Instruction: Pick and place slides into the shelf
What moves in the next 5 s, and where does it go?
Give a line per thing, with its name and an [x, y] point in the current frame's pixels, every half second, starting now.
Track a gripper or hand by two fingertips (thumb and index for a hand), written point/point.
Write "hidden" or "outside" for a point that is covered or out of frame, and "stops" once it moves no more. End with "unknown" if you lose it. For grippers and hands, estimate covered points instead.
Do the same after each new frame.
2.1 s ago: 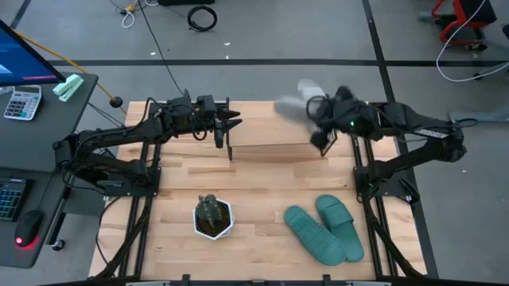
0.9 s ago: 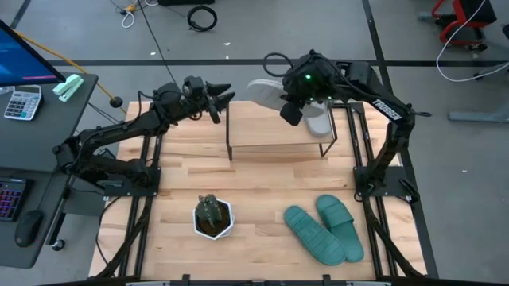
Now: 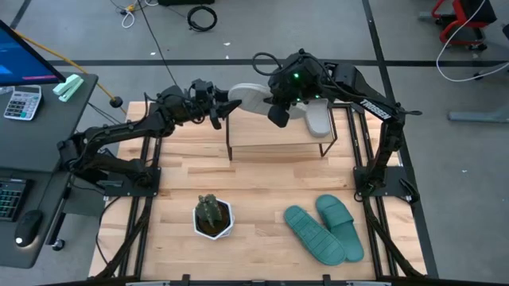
white slide sandal: [268, 101] [267, 101] [265, 98] [254, 86] [254, 80] [257, 75] [263, 70] [279, 66] [296, 62] [285, 87] [281, 89]
robot's left gripper: [239, 93]/[242, 101] [240, 96]/[241, 99] [238, 93]/[239, 95] [223, 84]/[222, 86] [226, 74]/[224, 76] [221, 69]/[220, 71] [225, 67]/[223, 70] [227, 52]/[223, 59] [222, 47]/[220, 51] [223, 49]/[220, 53] [221, 55]/[218, 58]
robot's right gripper: [265, 101]/[266, 96] [264, 101]/[266, 97] [268, 104]/[272, 91] [299, 84]/[308, 68] [302, 90]/[308, 75] [301, 83]/[306, 68] [289, 85]/[290, 79] [308, 71]/[310, 68] [314, 80]/[316, 77] [295, 98]/[297, 95] [293, 98]/[294, 95]

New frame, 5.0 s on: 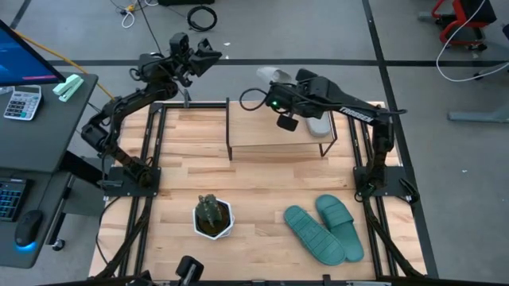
white slide sandal: [281, 89] [296, 100] [295, 104] [294, 105] [293, 102] [294, 101] [293, 105] [292, 108] [291, 111] [290, 115] [290, 118]
white slide sandal: [315, 108] [315, 108] [315, 109] [316, 109] [316, 109] [316, 109] [316, 111] [316, 112] [317, 114] [317, 119] [318, 122]
robot's right gripper: [293, 98]/[294, 95] [310, 106]/[311, 103] [311, 109]/[313, 106] [307, 111]/[308, 108] [308, 105]/[309, 102] [308, 109]/[309, 107] [303, 118]/[304, 115] [301, 123]/[301, 120] [298, 131]/[300, 125] [295, 143]/[297, 133] [294, 148]/[296, 137]

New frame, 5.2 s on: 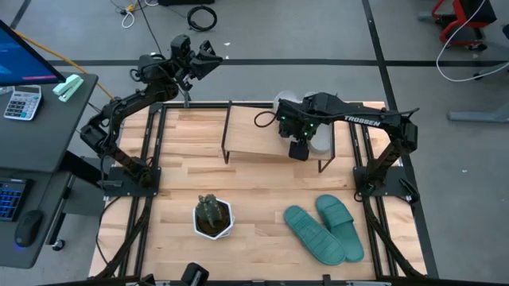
operator's hand: outside outside outside outside [323, 278]/[344, 263] [322, 276]/[343, 260] [321, 274]/[342, 257] [322, 273]/[342, 256] [323, 276]/[341, 259] [326, 275]/[343, 260] [333, 276]/[349, 263]
robot's left gripper: [222, 60]/[219, 63] [224, 60]/[221, 63] [224, 60]/[221, 63] [233, 68]/[230, 71] [243, 80]/[241, 83] stops
robot's right gripper: [294, 150]/[296, 138] [294, 150]/[296, 136] [291, 133]/[295, 118] [301, 89]/[309, 81] [291, 91]/[298, 85] [284, 93]/[289, 89] [284, 93]/[288, 89] [285, 92]/[287, 90] [285, 99]/[288, 97] [288, 100]/[289, 99] [295, 97]/[295, 96]

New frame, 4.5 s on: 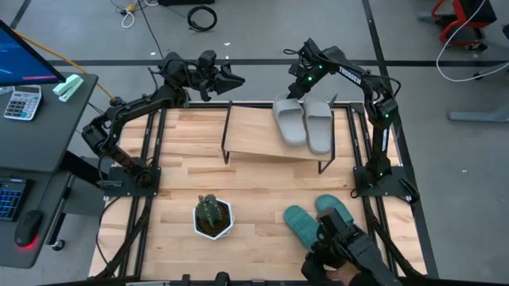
operator's hand: [326, 275]/[343, 260] [334, 276]/[349, 263] [333, 279]/[350, 264] [339, 281]/[358, 268] [347, 282]/[367, 272] outside outside outside outside outside outside
robot's left gripper: [244, 81]/[242, 83] [244, 82]/[242, 84] [244, 82]/[242, 84] [244, 82]/[242, 84] [245, 84]/[243, 86] [248, 99]/[247, 101] [251, 113]/[249, 116] [254, 129]/[251, 132] [257, 143]/[254, 145] [266, 147]/[264, 150] [268, 146]/[266, 149]
robot's right gripper: [288, 99]/[289, 99] [295, 97]/[295, 96] [294, 98]/[296, 96] [296, 94]/[300, 91] [307, 83]/[313, 79] [314, 83]/[321, 79] [318, 123]/[323, 116] [344, 181]/[350, 176] [343, 225]/[348, 219] [351, 244]/[357, 239] [341, 240]/[347, 235]

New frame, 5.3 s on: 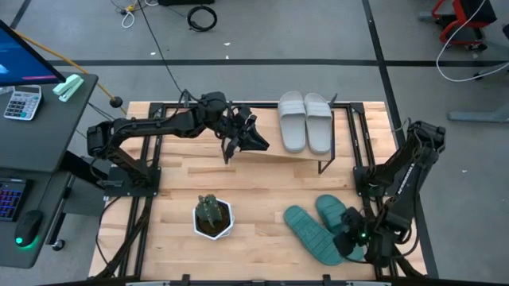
green slide sandal: [315, 236] [315, 236] [315, 238] [314, 239] [312, 239] [308, 225] [304, 207] [300, 173] [302, 136] [303, 131] [300, 138]
robot's left gripper: [268, 146]/[266, 149] [268, 146]/[266, 149] [268, 146]/[266, 149] [268, 146]/[266, 149] [268, 146]/[266, 148] [268, 145]/[267, 148] [268, 145]/[267, 147] [270, 139]/[267, 143] [269, 135]/[266, 139] [266, 130]/[262, 134] [266, 129]/[262, 134]
robot's right gripper: [334, 242]/[340, 238] [328, 241]/[341, 233] [325, 251]/[338, 244] [323, 254]/[335, 247] [327, 248]/[330, 246] [327, 242]/[329, 240] [322, 221]/[323, 220] [316, 198]/[317, 197] [321, 156]/[322, 155] [321, 145]/[322, 144] [318, 168]/[319, 167]

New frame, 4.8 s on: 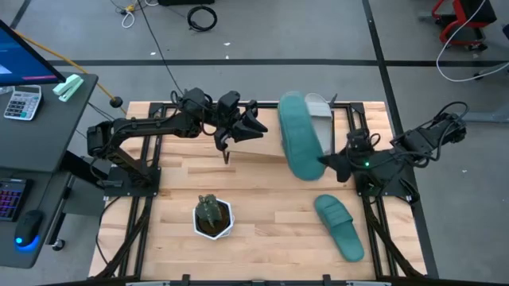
green slide sandal: [301, 137] [298, 139] [299, 125] [300, 107] [302, 86] [286, 86] [281, 88] [272, 89] [265, 87] [258, 83] [252, 99]
robot's left gripper: [266, 130]/[262, 134] [267, 130]/[263, 135] [267, 130]/[263, 135] [260, 120]/[255, 124] [249, 94]/[245, 99] [260, 89]/[258, 98] [256, 72]/[254, 88] [256, 72]/[254, 88] [255, 75]/[254, 82] [253, 71]/[253, 75] [257, 97]/[257, 101]
robot's right gripper: [318, 159]/[319, 158] [315, 163]/[316, 162] [312, 150]/[313, 150] [321, 126]/[322, 124] [330, 101]/[332, 99] [311, 104]/[312, 103] [310, 105]/[311, 104] [300, 105]/[301, 104] [288, 107]/[290, 105] [299, 104]/[306, 94] [313, 102]/[321, 93]

